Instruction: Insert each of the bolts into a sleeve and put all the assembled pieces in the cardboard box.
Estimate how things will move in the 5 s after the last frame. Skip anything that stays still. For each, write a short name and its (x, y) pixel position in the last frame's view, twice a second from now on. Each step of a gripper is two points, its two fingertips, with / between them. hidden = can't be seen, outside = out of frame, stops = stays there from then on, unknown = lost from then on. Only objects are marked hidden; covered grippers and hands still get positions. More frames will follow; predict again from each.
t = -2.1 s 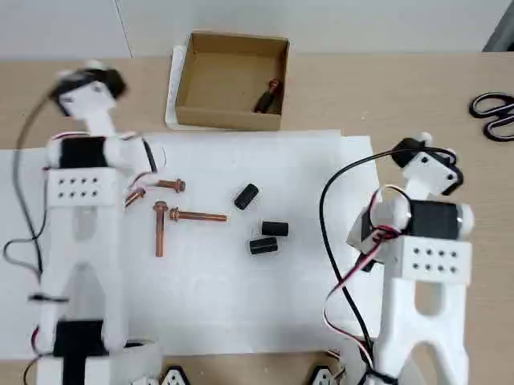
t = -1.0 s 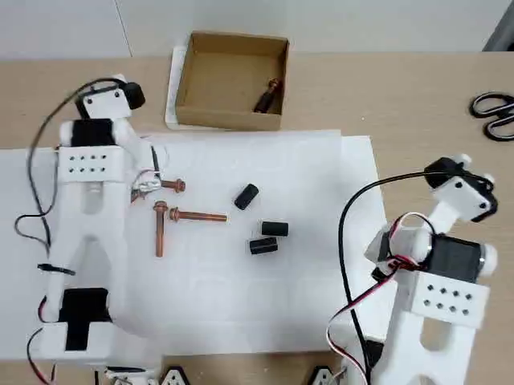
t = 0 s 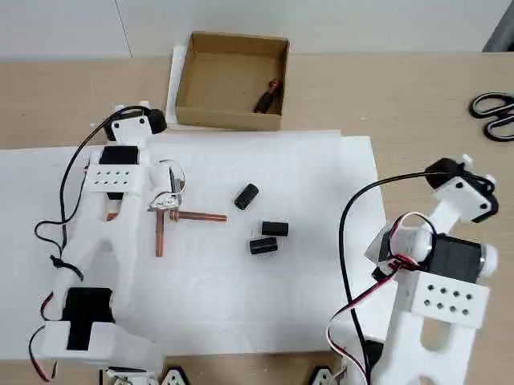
copper bolt: (160, 229) (160, 229) (159, 228) (158, 227) (161, 219) (165, 204) (170, 206) (173, 216) (175, 224) (190, 230) (207, 235)
black sleeve: (383, 271) (383, 271) (383, 271) (383, 271) (383, 271) hidden (331, 244) (327, 250) (298, 264) (259, 271) (241, 267)
left gripper: (139, 210)/(169, 206) (134, 214)/(165, 210) (138, 216)/(165, 212) (149, 213)/(163, 212) (156, 204)/(166, 204) (160, 187)/(170, 188) (165, 187)/(175, 189) (164, 196)/(178, 198) (161, 203)/(178, 204) (172, 209)/(191, 210) (188, 213)/(208, 213)
right gripper: (376, 263)/(391, 276) (376, 263)/(391, 276) (376, 263)/(391, 276) (376, 263)/(391, 276) (376, 263)/(391, 276) (384, 260)/(401, 271) (347, 253)/(367, 252) (315, 251)/(336, 245) (284, 265)/(305, 256) (245, 274)/(265, 261) (226, 269)/(247, 257)

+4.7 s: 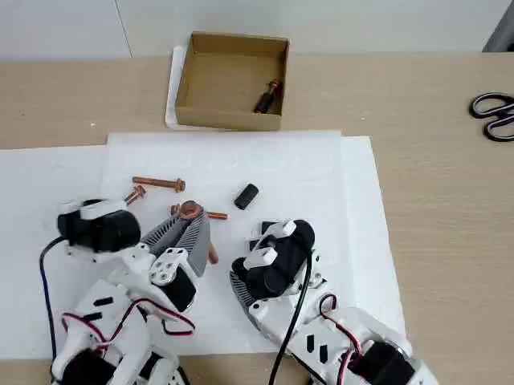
copper bolt: (202, 233) (211, 236) (214, 236) (218, 237) (221, 245) (225, 253) (227, 257) (231, 256) stops
black sleeve: (245, 270) (238, 265) (238, 267) (230, 278) (233, 273) (237, 267) (237, 265) (239, 263) stops
left gripper: (181, 212)/(201, 213) (192, 213)/(212, 212) (195, 212)/(216, 211) (198, 213)/(219, 213) (202, 223)/(223, 222) (205, 232)/(226, 232) (207, 238)/(227, 240) (211, 238)/(231, 239) (215, 237)/(235, 239) (217, 240)/(237, 243) (210, 235)/(237, 241)
right gripper: (230, 273)/(251, 261) (223, 267)/(245, 255) (223, 269)/(245, 257) (215, 282)/(236, 267) (220, 279)/(240, 263) (224, 276)/(243, 259) (225, 274)/(244, 257) (228, 272)/(246, 255) (231, 270)/(248, 252) stops

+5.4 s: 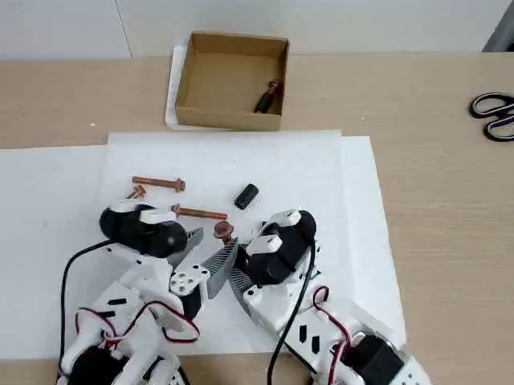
copper bolt: (234, 253) (240, 261) (259, 245) (263, 178) (266, 111) (243, 79) (248, 88) (251, 92) hidden (251, 92) hidden
black sleeve: (239, 258) (239, 260) (259, 243) hidden hidden (243, 79) hidden hidden hidden (251, 95) hidden
left gripper: (202, 229)/(238, 238) (188, 219)/(218, 225) (150, 194)/(158, 194) (137, 199)/(144, 199) (123, 205)/(129, 204) (127, 214)/(133, 214) (129, 221)/(136, 221) stops
right gripper: (229, 268)/(247, 246) (224, 256)/(245, 242) (245, 240)/(266, 230) (251, 176)/(269, 169) (257, 113)/(273, 107) (236, 80)/(251, 75) (240, 91)/(255, 86) (239, 93)/(265, 84) (249, 91)/(275, 85) (258, 107)/(282, 108) (249, 139)/(275, 143)

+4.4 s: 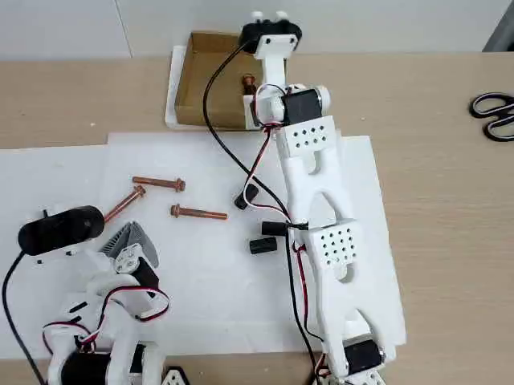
black sleeve: (247, 197) (247, 197) (247, 197) (247, 197) (247, 197) (247, 197) (244, 197) (243, 196) (263, 192) (283, 189) (313, 203)
left gripper: (129, 221)/(136, 221) (129, 221)/(136, 221) (129, 221)/(136, 221) (129, 221)/(136, 221) (129, 223)/(136, 223) (128, 229)/(135, 229) (128, 229)/(135, 229) (128, 229)/(135, 229) (118, 216)/(125, 216) (108, 203)/(115, 203) (100, 205)/(108, 204)
right gripper: (259, 101)/(284, 101) (251, 133)/(276, 136) (243, 165)/(269, 171) (232, 187)/(258, 194) (232, 194)/(259, 199) (230, 192)/(258, 201) (236, 192)/(253, 199) (235, 192)/(251, 197) (255, 188)/(271, 193) (275, 184)/(292, 190) (305, 198)/(322, 205)

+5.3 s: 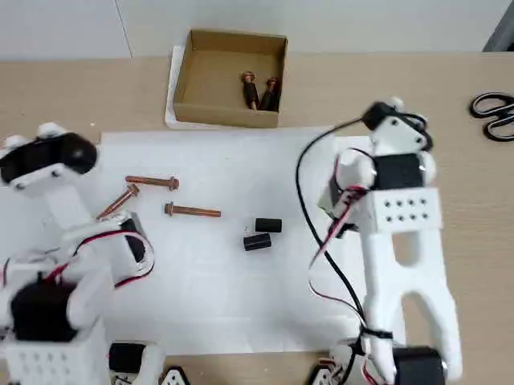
black sleeve: (340, 227) (374, 263) (372, 271) (370, 278) (369, 279) (369, 278) (369, 278) (369, 278) (370, 276) (371, 274) (358, 268)
left gripper: (98, 219)/(106, 217) (86, 222)/(94, 221) (87, 215)/(97, 220) (87, 208)/(99, 219) (94, 199)/(108, 213) (103, 189)/(119, 205) (112, 187)/(127, 203) (119, 192)/(130, 204) (122, 186)/(130, 194) (123, 172)/(131, 180) (123, 174)/(134, 180)
right gripper: (332, 221)/(349, 229) (367, 256)/(383, 267) (365, 264)/(381, 274) (363, 271)/(379, 282) (362, 272)/(378, 282) (362, 270)/(378, 281) (362, 270)/(378, 281) (362, 270)/(378, 281) (363, 269)/(379, 279) (364, 266)/(380, 277) (349, 264)/(367, 271)

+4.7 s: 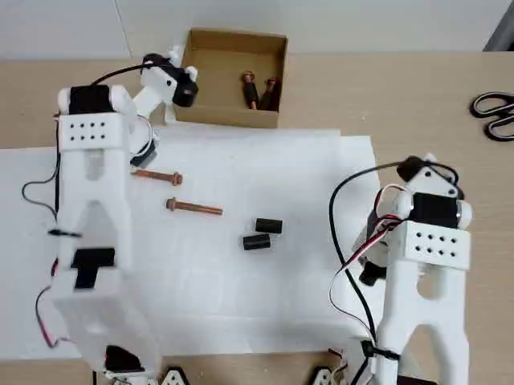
copper bolt: hidden hidden (142, 217) (144, 229) (148, 238) (167, 234) (202, 225) (214, 232) (211, 246) stops
black sleeve: (372, 273) (348, 265) (324, 258) (298, 266) (266, 271) (241, 272) (234, 274) (234, 274) (234, 276) (234, 276) (229, 281)
left gripper: (123, 166)/(131, 174) (123, 180)/(136, 184) (124, 193)/(141, 193) (123, 211)/(143, 207) (124, 223)/(144, 217) (143, 220)/(163, 213) (178, 210)/(201, 205) (191, 216)/(214, 212) (189, 226)/(211, 223) stops
right gripper: (365, 265)/(381, 276) (339, 262)/(358, 267) (314, 259)/(335, 258) (284, 269)/(307, 261) (250, 272)/(274, 261) (227, 273)/(249, 262) (220, 276)/(242, 264) (220, 276)/(242, 264) (220, 276)/(242, 264) (219, 274)/(242, 263) (214, 282)/(235, 269)

